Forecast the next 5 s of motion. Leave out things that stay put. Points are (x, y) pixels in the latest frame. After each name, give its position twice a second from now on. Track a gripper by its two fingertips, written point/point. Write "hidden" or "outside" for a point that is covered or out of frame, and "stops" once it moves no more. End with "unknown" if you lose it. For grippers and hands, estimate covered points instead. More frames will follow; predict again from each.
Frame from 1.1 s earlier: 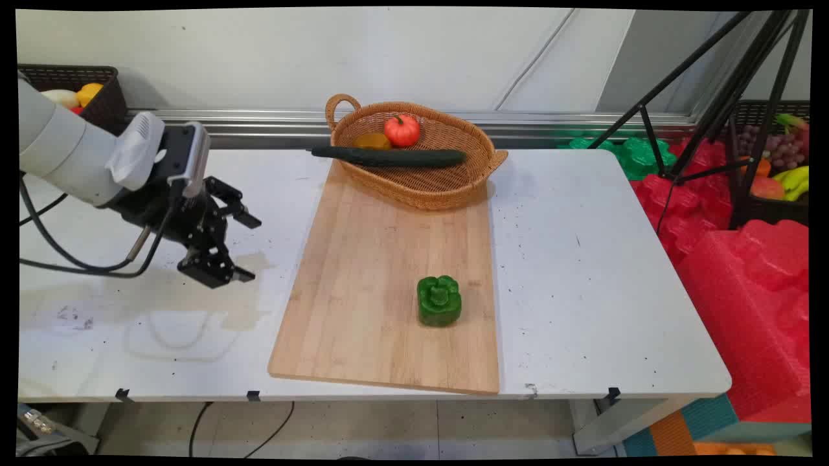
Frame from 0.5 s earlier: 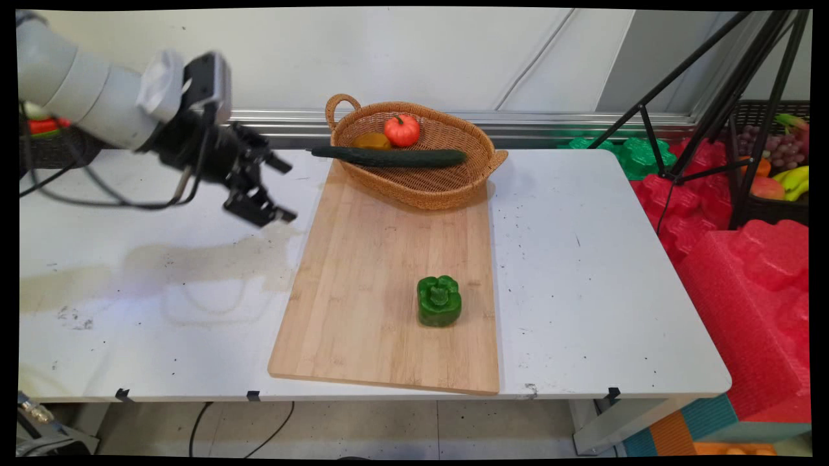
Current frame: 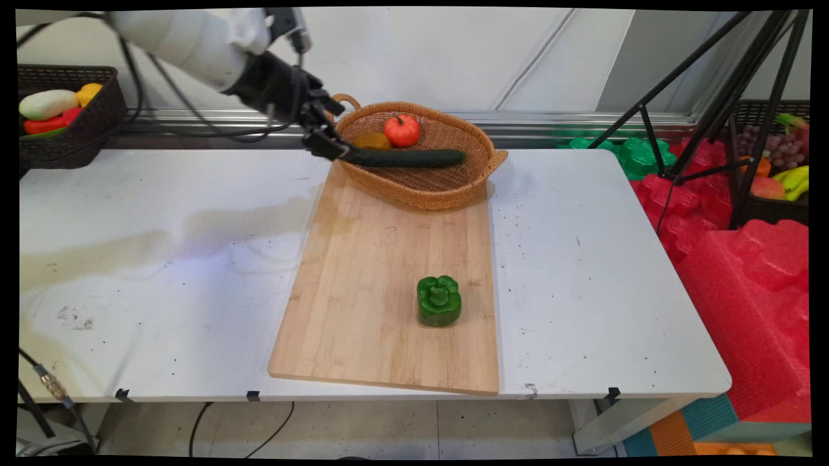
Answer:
dark green cucumber: (390, 157) (390, 157) (390, 157) (390, 157) (390, 156) (388, 143) (382, 132) (354, 166) (341, 215) (353, 229) (365, 242)
robot gripper: (354, 154)/(342, 110) (384, 147)/(371, 112) (399, 154)/(388, 126) (400, 166)/(394, 140) (396, 165)/(394, 147) (396, 151)/(393, 136) (392, 140)/(389, 125) (365, 173)/(365, 156) (355, 223)/(356, 205) (367, 237)/(367, 219) (379, 252)/(378, 234)

